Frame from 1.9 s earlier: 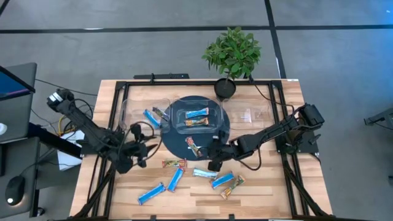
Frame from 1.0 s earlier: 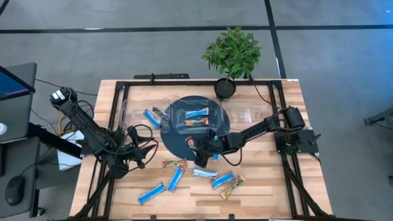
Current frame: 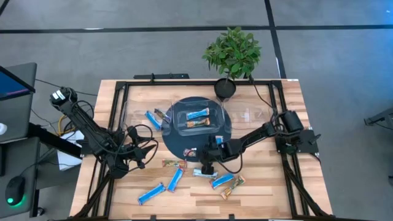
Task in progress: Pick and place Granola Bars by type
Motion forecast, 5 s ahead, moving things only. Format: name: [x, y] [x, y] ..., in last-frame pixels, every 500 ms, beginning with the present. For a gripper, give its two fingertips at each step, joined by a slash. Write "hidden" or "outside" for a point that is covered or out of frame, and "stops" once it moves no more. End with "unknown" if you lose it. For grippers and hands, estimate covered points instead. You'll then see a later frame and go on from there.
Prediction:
green and orange granola bar: [195, 153] [190, 150] [208, 134] [230, 121] [246, 114] hidden hidden hidden hidden [246, 117] [246, 117]
robot's left gripper: [155, 138]/[156, 144] [155, 138]/[156, 144] [155, 138]/[156, 144] [154, 138]/[156, 144] [154, 138]/[156, 144] [154, 138]/[156, 144] [154, 138]/[156, 144] [154, 137]/[156, 142] [155, 136]/[156, 142] [155, 136]/[157, 142] [159, 160]/[157, 166]
robot's right gripper: [199, 158]/[200, 154] [195, 152]/[195, 150] [213, 136]/[214, 134] [234, 124]/[236, 122] [248, 120]/[250, 118] [251, 118]/[253, 116] [249, 113]/[250, 111] [248, 113]/[250, 109] [242, 114]/[247, 107] [232, 126]/[237, 117] [232, 138]/[237, 129]

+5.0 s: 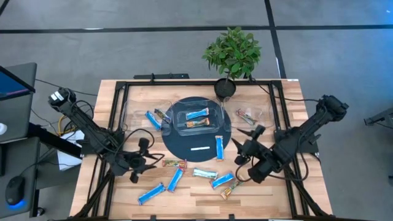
blue granola bar: [151, 193] [151, 193] [151, 193] [151, 193] [151, 193] [152, 194] [149, 190] [147, 185] [144, 179] hidden hidden
robot's left gripper: [159, 160]/[157, 166] [158, 166]/[156, 172] [156, 172]/[154, 180] [152, 181]/[152, 188] [150, 182]/[151, 190] [152, 192]/[152, 200] [149, 185]/[150, 192] [145, 179]/[146, 185] [143, 174]/[143, 177] [145, 156]/[146, 159] [150, 125]/[151, 127]
robot's right gripper: [232, 138]/[237, 129] [232, 143]/[237, 135] [226, 145]/[230, 136] [214, 142]/[216, 133] [209, 142]/[210, 133] stops

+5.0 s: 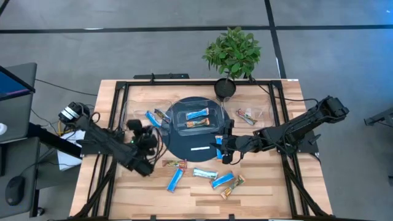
blue granola bar: [219, 148] [219, 148] [219, 148] [219, 148] [219, 148] [219, 148] [219, 148] hidden hidden hidden [209, 156]
robot's left gripper: [150, 125]/[151, 127] [141, 112]/[143, 115] [141, 108]/[143, 114] [147, 108]/[150, 114] [145, 127]/[149, 134] stops
robot's right gripper: [210, 143]/[211, 134] [210, 143]/[211, 134] [210, 143]/[211, 134] [209, 149]/[209, 139] [211, 153]/[211, 144] [211, 148]/[215, 141] [218, 151]/[224, 146] [218, 151]/[224, 146] [217, 152]/[224, 147] [218, 152]/[222, 148] [214, 158]/[215, 154]

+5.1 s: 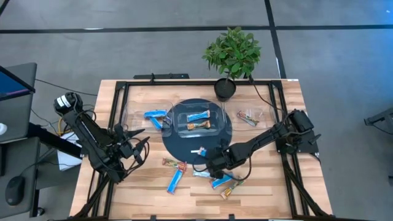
blue granola bar: [209, 156] [196, 144] [196, 117] [197, 112] [199, 118] stops
robot's left gripper: [145, 130]/[149, 136] [145, 130]/[149, 136] [145, 130]/[149, 136] [145, 130]/[149, 136] [145, 130]/[149, 136] [146, 131]/[150, 138] [150, 138]/[153, 144] [159, 143]/[160, 150] [171, 155]/[169, 161] [175, 154]/[172, 161] [175, 154]/[172, 160]
robot's right gripper: [212, 158]/[213, 155] [199, 144]/[199, 140] [200, 119]/[200, 116] [201, 114]/[201, 111] [200, 118]/[202, 108] [203, 133]/[204, 122] [220, 146]/[224, 134] [216, 164]/[218, 152] [222, 186]/[221, 173] [221, 189]/[220, 177] [218, 186]/[218, 174]

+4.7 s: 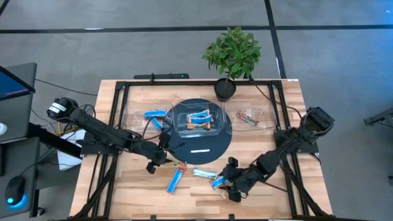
blue granola bar: [222, 180] [222, 180] [222, 176] [223, 167] [223, 158] [230, 144] [243, 126] [249, 116] [251, 114] stops
robot's right gripper: [219, 188]/[219, 176] [219, 186]/[219, 175] [224, 180]/[226, 171] [224, 176]/[225, 172] [224, 165]/[225, 162] [233, 144]/[234, 141] [244, 127]/[246, 125] [251, 116]/[252, 114] [251, 114]/[254, 111] [246, 116]/[254, 109] [228, 148]/[234, 138]

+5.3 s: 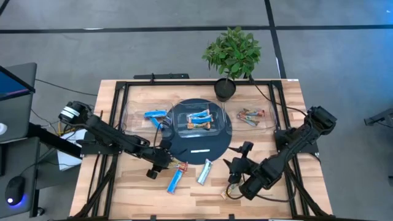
green and red granola bar: [176, 164] [178, 165] [178, 165] [180, 166] [182, 164] [182, 164] [187, 162] [198, 159] [208, 159] [212, 158] [212, 158]
robot's left gripper: [171, 162]/[168, 168] [177, 158]/[175, 164] [178, 160]/[175, 167] [180, 159]/[177, 165] [180, 158]/[178, 164] [181, 158]/[179, 162] [181, 164]/[179, 167] [195, 154]/[193, 158] [209, 155]/[207, 159] [209, 152]/[206, 162] [196, 164]/[191, 173]
robot's right gripper: [224, 159]/[228, 148] [223, 159]/[228, 148] [223, 159]/[227, 148] [223, 159]/[227, 148] [223, 159]/[227, 148] [222, 157]/[226, 146] [222, 157]/[226, 146] [222, 157]/[226, 146] [222, 157]/[226, 146] [220, 164]/[223, 153] [215, 164]/[218, 153]

